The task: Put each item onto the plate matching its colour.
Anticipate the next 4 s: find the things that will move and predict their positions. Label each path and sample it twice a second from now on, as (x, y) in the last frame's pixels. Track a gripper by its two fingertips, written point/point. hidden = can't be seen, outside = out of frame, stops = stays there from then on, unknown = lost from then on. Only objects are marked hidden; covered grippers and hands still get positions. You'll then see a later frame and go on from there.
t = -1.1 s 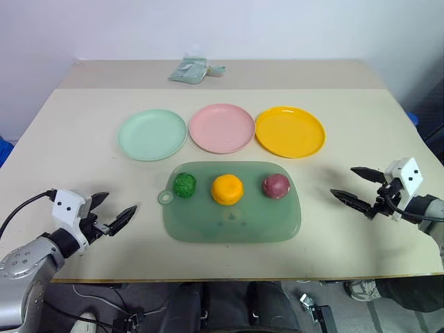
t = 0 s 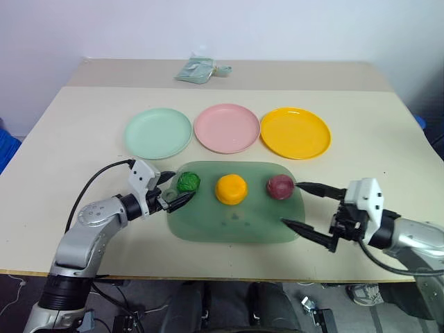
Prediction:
green leafy vegetable ball: (188, 183) (167, 156) (146, 130) (147, 134) (147, 138) (141, 140) stops
yellow-orange round fruit: (231, 189) (231, 189) (231, 188) (229, 183) (227, 178) (288, 139) (304, 132) stops
purple-red round fruit: (280, 187) (280, 187) (280, 187) (280, 186) (279, 186) (274, 185) (265, 172) (244, 148) (223, 137)
left gripper: (176, 173)/(196, 192) (159, 150)/(179, 159) (143, 130)/(166, 136) (165, 161)/(185, 178) (187, 193)/(203, 221) (191, 192)/(207, 221) (186, 188)/(204, 214) (177, 178)/(198, 201) (170, 172)/(194, 193)
right gripper: (294, 184)/(280, 219) (278, 174)/(262, 207) (265, 163)/(249, 192) (249, 164)/(234, 191) (232, 165)/(220, 189) (291, 123)/(274, 139) (287, 113)/(264, 128) (258, 119)/(238, 131) (230, 126)/(213, 137)

